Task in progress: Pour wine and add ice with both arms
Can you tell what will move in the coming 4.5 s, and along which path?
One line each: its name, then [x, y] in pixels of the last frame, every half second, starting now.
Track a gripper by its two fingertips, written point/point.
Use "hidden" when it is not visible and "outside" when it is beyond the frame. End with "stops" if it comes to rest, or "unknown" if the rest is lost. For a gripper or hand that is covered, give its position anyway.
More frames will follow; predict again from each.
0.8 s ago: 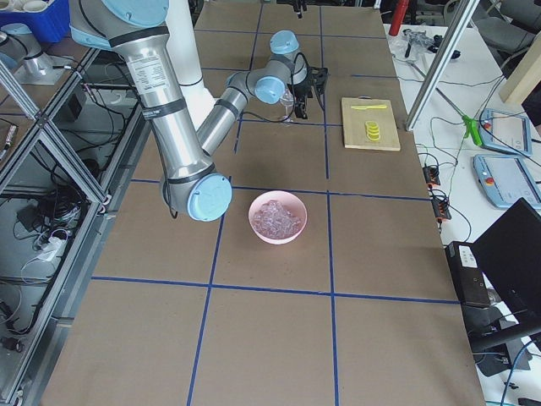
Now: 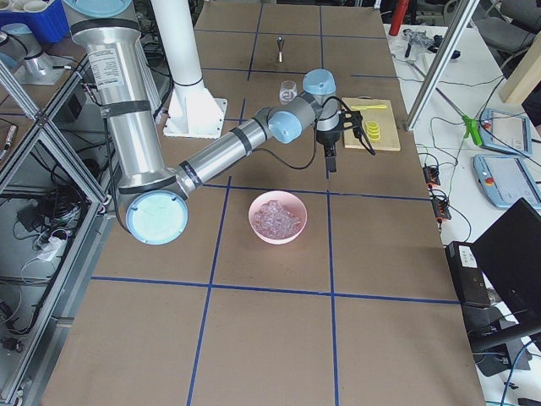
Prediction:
robot's left gripper: outside outside outside outside outside stops
robot's right gripper: [330, 148]/[331, 168] [330, 189]/[335, 213] [322, 220]/[327, 247] [320, 225]/[325, 252] [320, 229]/[324, 257] [318, 233]/[323, 261] [311, 242]/[317, 270] [306, 246]/[311, 274] [312, 241]/[318, 268] [319, 235]/[325, 261]

